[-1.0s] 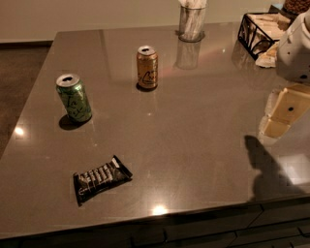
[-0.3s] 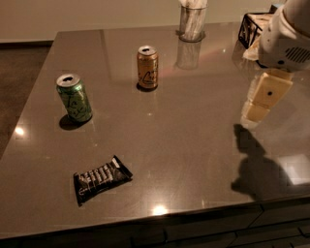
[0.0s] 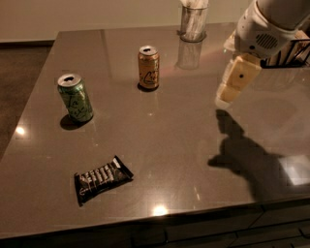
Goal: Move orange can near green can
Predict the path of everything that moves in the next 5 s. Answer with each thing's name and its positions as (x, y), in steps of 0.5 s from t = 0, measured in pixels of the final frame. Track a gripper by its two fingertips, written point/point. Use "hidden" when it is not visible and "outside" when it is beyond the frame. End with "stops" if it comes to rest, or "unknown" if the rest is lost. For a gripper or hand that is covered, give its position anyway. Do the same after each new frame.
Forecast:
orange soda can: (147, 68) (147, 68) (147, 68) (147, 68) (147, 68) (145, 67) (139, 65) (121, 68) (103, 73) (98, 83) (103, 94)
robot gripper: (221, 104)/(226, 46) (178, 82)/(194, 34) (151, 74)/(170, 31) (145, 71)/(160, 38) (140, 69)/(149, 45) (134, 67)/(140, 50) (129, 65)/(136, 50) (111, 70)/(120, 52) (92, 76)/(102, 57) (87, 86)/(97, 67) (93, 96)/(101, 77)

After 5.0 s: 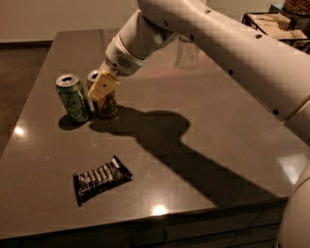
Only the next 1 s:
robot gripper: (93, 96)/(101, 77) (94, 99)/(104, 73) (96, 102)/(107, 70)

